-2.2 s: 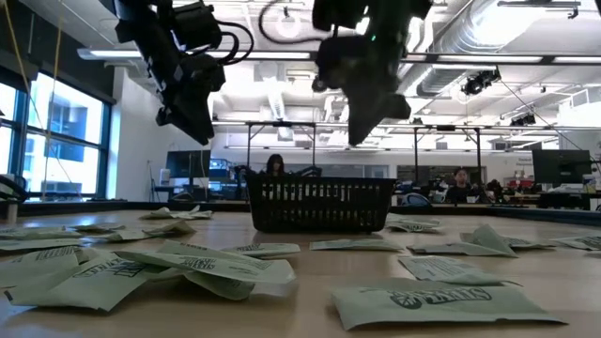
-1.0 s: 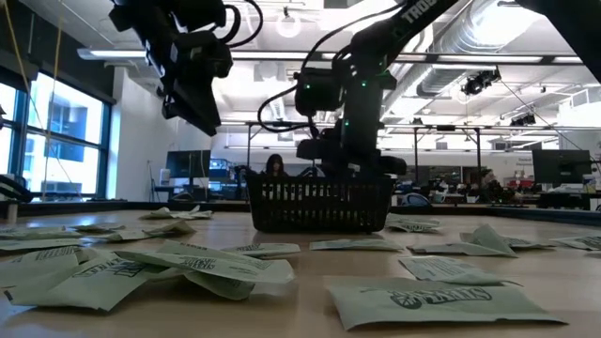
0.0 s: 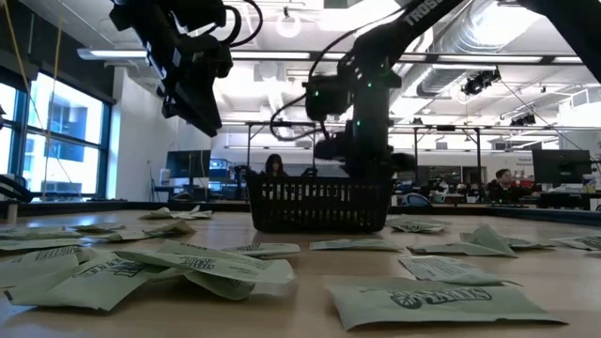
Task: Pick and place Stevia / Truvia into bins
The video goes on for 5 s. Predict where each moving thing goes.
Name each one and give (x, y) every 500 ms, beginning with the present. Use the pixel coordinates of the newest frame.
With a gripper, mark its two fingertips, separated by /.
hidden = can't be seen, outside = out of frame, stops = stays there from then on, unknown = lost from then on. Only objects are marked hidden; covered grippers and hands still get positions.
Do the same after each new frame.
green stevia packet: (194, 215) (194, 215) (194, 215) (194, 215) (194, 215) (194, 215) (214, 192) (248, 154) (281, 116) hidden hidden
robot's left gripper: (216, 134)/(220, 125) (216, 133)/(221, 125) (214, 134)/(219, 125) (207, 137)/(210, 129) (186, 168)/(192, 164) (201, 202)/(210, 199) (202, 222)/(212, 221) (225, 206)/(227, 205) (301, 115)/(301, 115) (291, 167)/(292, 164) (222, 158)/(224, 155)
robot's right gripper: (366, 211)/(370, 211) (350, 162)/(350, 162) (334, 153)/(338, 156) (421, 154)/(428, 156) (439, 152)/(446, 151) (512, 203)/(522, 193) (500, 206)/(512, 196) (493, 206)/(506, 196) (481, 162)/(507, 159) (472, 134)/(499, 135) (460, 135)/(488, 137)

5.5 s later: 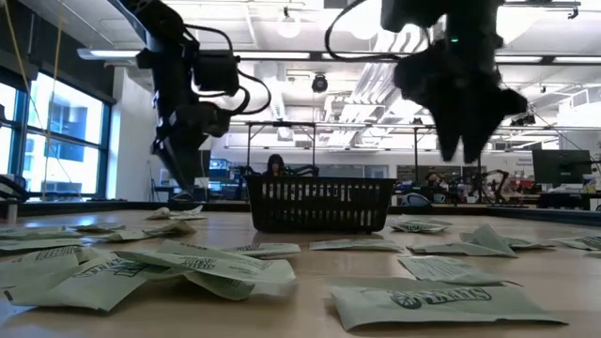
green stevia packet: (584, 242) (571, 240) (557, 237) (544, 235) hidden hidden hidden hidden hidden hidden hidden
green stevia packet: (186, 216) (186, 216) (186, 216) (186, 216) (186, 216) (186, 216) (186, 216) (186, 216) (186, 216) (194, 211) (273, 127)
robot's left gripper: (187, 188)/(192, 184) (197, 186)/(203, 182) (197, 186)/(204, 181) (197, 186)/(203, 181) (196, 177)/(201, 172) (170, 176)/(174, 172) (190, 183)/(196, 180) (183, 212)/(191, 211) (189, 223)/(199, 223) (208, 212)/(208, 212) (291, 128)/(291, 127)
robot's right gripper: (451, 162)/(470, 167) outside outside (553, 245)/(553, 245) (387, 158)/(387, 158) (353, 174)/(363, 180) (359, 147)/(377, 151) (362, 148)/(380, 152) (365, 150)/(383, 153) (368, 128)/(385, 129) (418, 94)/(435, 94)

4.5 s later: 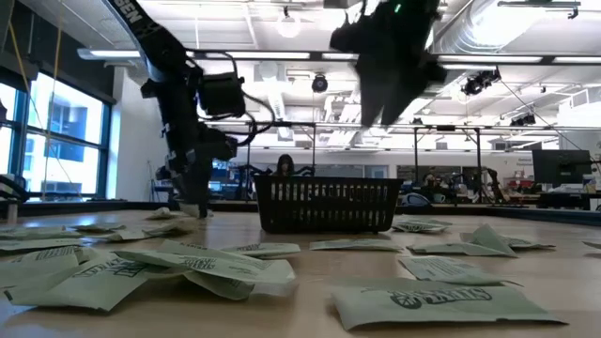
black plastic basket: (327, 205) (327, 205) (313, 204) (299, 204) (286, 204) (286, 204) (286, 204) (286, 204) (286, 204) (284, 204) (279, 204)
green stevia packet: (194, 211) (273, 127) hidden hidden hidden hidden hidden hidden hidden hidden hidden
robot's left gripper: (208, 212)/(208, 212) (291, 128)/(291, 127) (291, 189)/(291, 188) (302, 207)/(302, 207) (294, 177)/(295, 176) (281, 192)/(281, 191) (284, 180)/(283, 181) (255, 180)/(254, 181) (272, 144)/(272, 143) (255, 198)/(255, 198) (270, 183)/(270, 183)
robot's right gripper: (368, 128)/(385, 129) (418, 94)/(435, 94) (429, 89)/(446, 90) (427, 88)/(444, 90) (429, 93)/(447, 93) (429, 92)/(446, 93) (430, 93)/(447, 93) (428, 94)/(444, 94) (430, 98)/(446, 98) stops

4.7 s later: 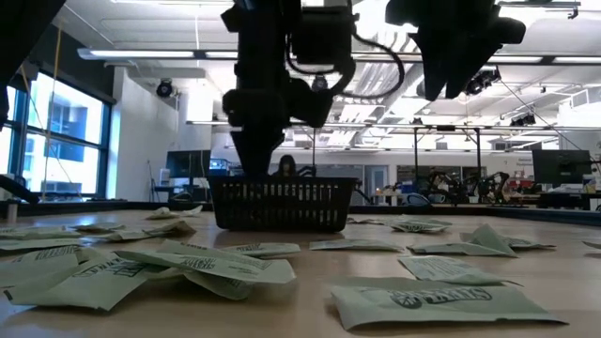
black plastic basket: (282, 204) (277, 204) (268, 204) (268, 204) (268, 204) (266, 204) (261, 204) (263, 204) (263, 204) (263, 204) (255, 204)
robot's left gripper: (258, 192)/(258, 192) (262, 197)/(262, 197) (268, 206)/(268, 206) (246, 194)/(246, 194) (243, 184)/(243, 184) (230, 184)/(230, 184) (214, 214)/(213, 214) (255, 178)/(255, 178) (251, 199)/(251, 200) (294, 152)/(294, 152) (235, 219)/(235, 219)
robot's right gripper: (432, 101)/(449, 100) (429, 100)/(446, 100) (426, 99)/(443, 98) (424, 99)/(440, 98) (423, 98)/(439, 97) (423, 99)/(440, 98) (422, 98)/(438, 97) (423, 99)/(439, 98) (421, 98)/(437, 97) (421, 97)/(437, 96) (425, 100)/(442, 99)

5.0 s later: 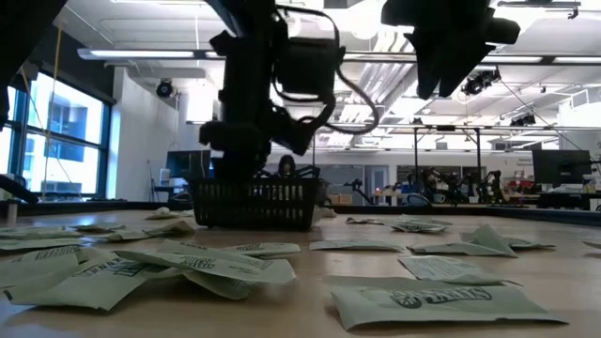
robot's left gripper: (235, 219)/(235, 219) (290, 164)/(290, 164) (289, 215)/(289, 216) (304, 138)/(305, 137) (255, 140)/(254, 139) (245, 153)/(246, 150) (212, 103)/(213, 97) (182, 104)/(185, 98) (186, 102)/(190, 97) stops
robot's right gripper: (425, 100)/(442, 99) (426, 100)/(442, 99) (428, 100)/(445, 99) (440, 102)/(455, 100) (469, 104)/(483, 101) (473, 164)/(493, 167) (412, 184)/(427, 196) (338, 167)/(350, 173) (314, 192)/(333, 193) (314, 200)/(332, 203) (318, 212)/(333, 215)

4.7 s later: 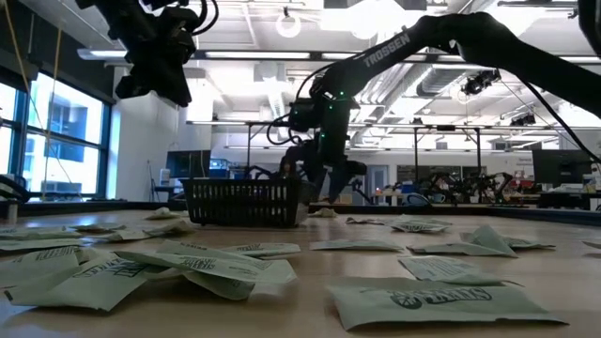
green stevia packet: (324, 212) (324, 212) (325, 211) (317, 181) (304, 139) hidden hidden hidden hidden hidden hidden
robot's left gripper: (187, 104)/(191, 99) (186, 105)/(191, 100) (185, 106)/(188, 101) (184, 107)/(187, 102) (176, 111)/(179, 106) (161, 107)/(163, 103) (164, 150)/(167, 148) (174, 179)/(178, 176) (181, 196)/(199, 191) (183, 215)/(199, 215) (208, 204)/(209, 204)
robot's right gripper: (315, 201)/(330, 203) (318, 212)/(333, 215) (325, 214)/(330, 215) (311, 175)/(311, 175) (270, 142)/(273, 148) (340, 151)/(348, 152) (347, 154)/(354, 154) (362, 152)/(365, 153) (356, 158)/(362, 158) (352, 158)/(358, 158) (345, 149)/(350, 151)

